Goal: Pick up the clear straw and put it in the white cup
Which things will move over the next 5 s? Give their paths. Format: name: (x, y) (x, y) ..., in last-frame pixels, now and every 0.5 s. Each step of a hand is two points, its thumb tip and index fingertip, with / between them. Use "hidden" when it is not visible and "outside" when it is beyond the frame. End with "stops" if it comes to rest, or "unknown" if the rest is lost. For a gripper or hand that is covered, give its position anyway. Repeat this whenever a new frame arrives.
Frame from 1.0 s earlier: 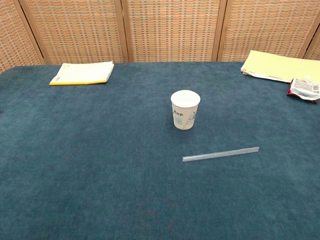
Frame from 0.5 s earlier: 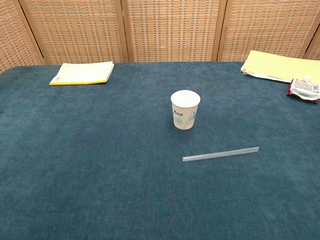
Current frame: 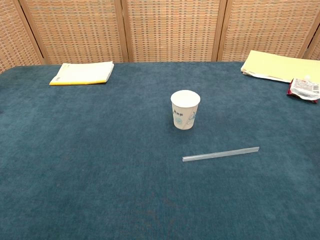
right robot hand: outside (270, 145)/(257, 113) (208, 149)/(202, 131) (201, 148)/(198, 135) (194, 144)/(192, 133) (196, 132)/(194, 121) (214, 136)/(212, 126) (212, 145)/(210, 135) (214, 149)/(212, 140) (218, 156)/(217, 147) (218, 159)/(218, 152)

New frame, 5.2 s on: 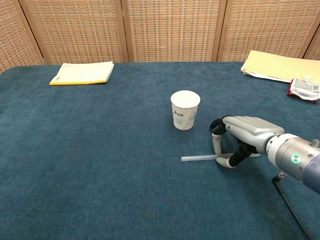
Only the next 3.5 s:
clear straw: (221, 157) (228, 106) (216, 36) (184, 32) (178, 45) (176, 71) (168, 95) (170, 94)
right robot hand: (218, 160)/(218, 154) (225, 107)/(226, 104) (213, 33)/(214, 31) (182, 27)/(186, 27) (177, 46)/(179, 44) (179, 60)/(182, 56) (188, 67)/(194, 55) (206, 68)/(214, 47)

